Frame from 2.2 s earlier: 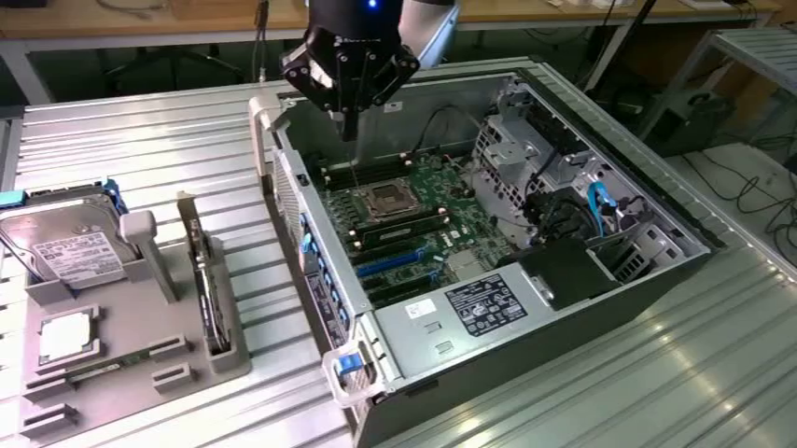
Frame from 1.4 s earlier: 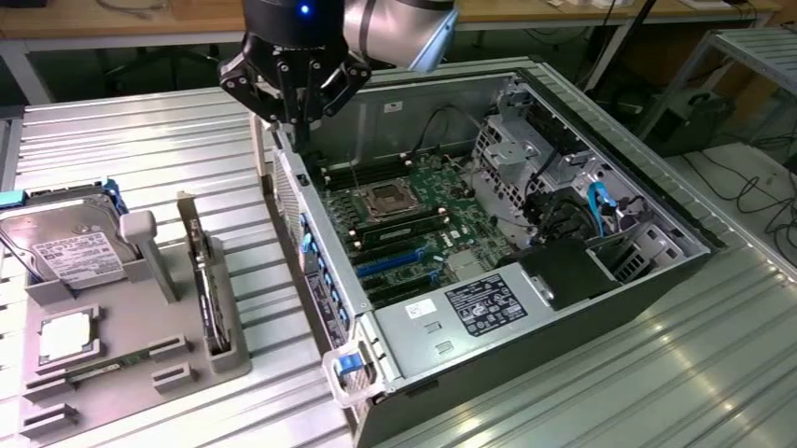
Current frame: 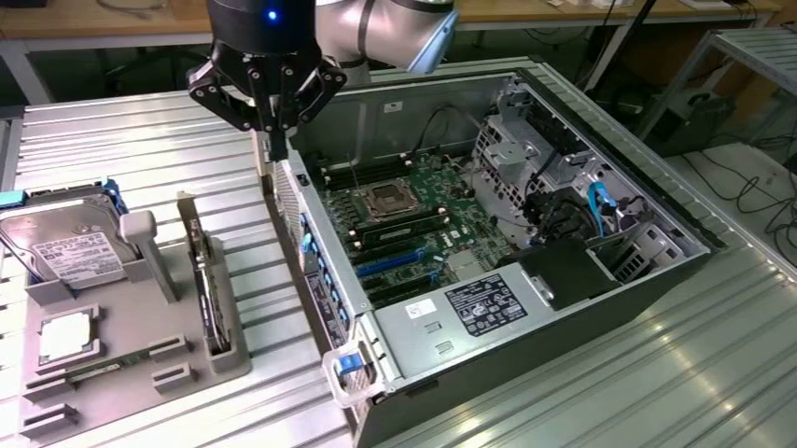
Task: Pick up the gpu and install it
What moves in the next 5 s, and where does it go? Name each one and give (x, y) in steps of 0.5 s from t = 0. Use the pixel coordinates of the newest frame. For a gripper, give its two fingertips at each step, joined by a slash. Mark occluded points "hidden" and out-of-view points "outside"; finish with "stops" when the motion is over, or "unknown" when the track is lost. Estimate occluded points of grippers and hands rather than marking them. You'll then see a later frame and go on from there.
gripper: (280, 154)/(279, 154) (271, 156)/(271, 156) (263, 158)/(263, 158) (254, 160)/(254, 161) (247, 163)/(246, 163) (238, 165)/(238, 165) (229, 168)/(228, 168) (218, 171)/(218, 171) (207, 177)/(206, 177) (198, 183)/(198, 183) (190, 189)/(189, 189)

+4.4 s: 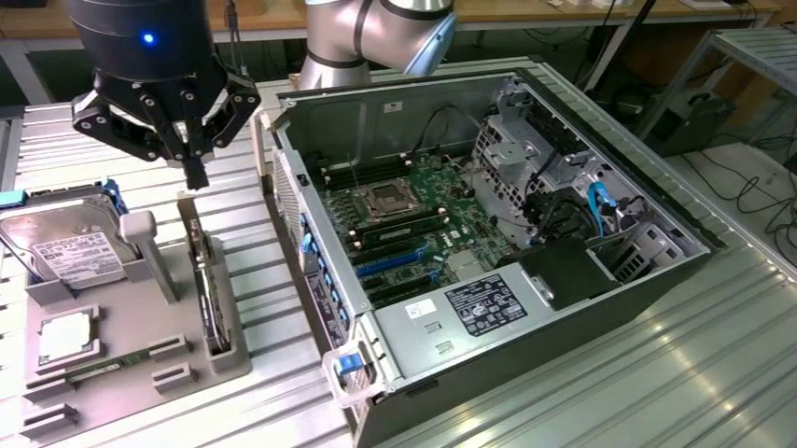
gripper: (200, 182)/(199, 182) (191, 187)/(191, 188) (181, 193)/(180, 193) (168, 197)/(168, 197) (161, 199)/(161, 199) (161, 199)/(161, 199) (161, 199)/(161, 199) (166, 198)/(156, 200) (178, 194)/(143, 203) (192, 190)/(127, 206) (196, 194)/(127, 209)

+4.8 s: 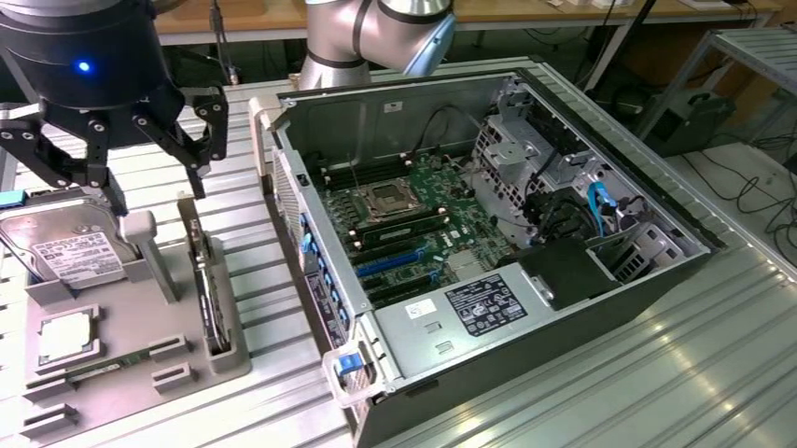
gripper: (196, 194)/(126, 208) (198, 197)/(129, 212) (199, 204)/(131, 219) (201, 210)/(134, 225) (202, 216)/(137, 231) (204, 221)/(139, 236) (205, 227)/(142, 242) (207, 233)/(144, 248) (208, 239)/(147, 254) (210, 245)/(149, 260) (211, 251)/(152, 266)

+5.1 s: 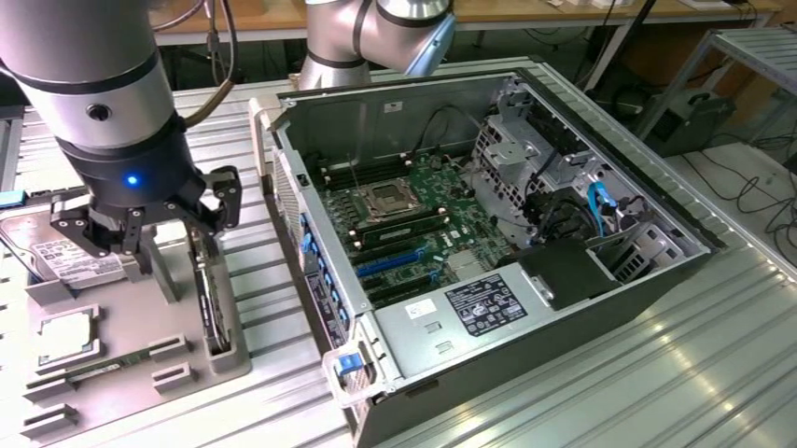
gripper: (211, 252)/(152, 267) (212, 255)/(154, 270) (213, 258)/(155, 272) (214, 260)/(156, 275) (215, 263)/(157, 278) (216, 266)/(159, 281) (217, 270)/(160, 285) stops

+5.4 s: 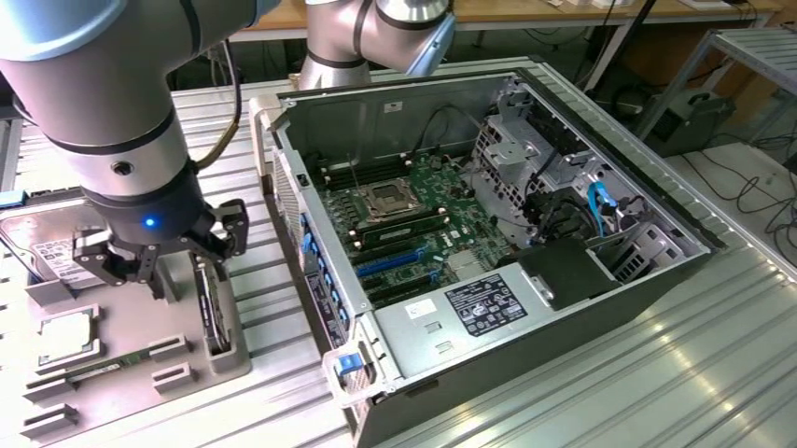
gripper: (220, 277)/(164, 292) (223, 280)/(167, 295) (223, 285)/(168, 300) (224, 288)/(170, 304) (225, 292)/(172, 307) (227, 294)/(174, 309) (231, 295)/(179, 310) (230, 297)/(185, 310) (228, 298)/(189, 309) (225, 299)/(194, 308) (223, 300)/(199, 307)

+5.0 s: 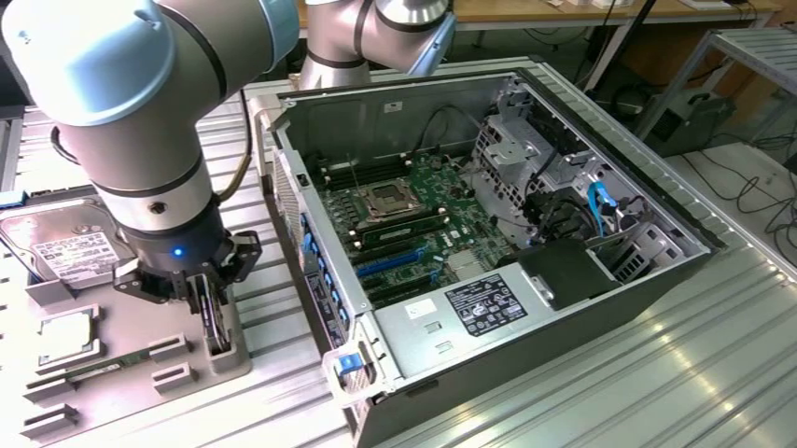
slim graphics card: (208, 283) (208, 283) (208, 283) (208, 283) (208, 282) (208, 281) (206, 278) (204, 275) (202, 272) stops
gripper: (223, 300)/(199, 307) (222, 300)/(199, 307) (219, 301)/(203, 306) (219, 301)/(203, 306) (219, 301)/(203, 306) (219, 300)/(203, 305) (218, 297)/(201, 302) (217, 294)/(200, 299) (216, 292)/(199, 296) stops

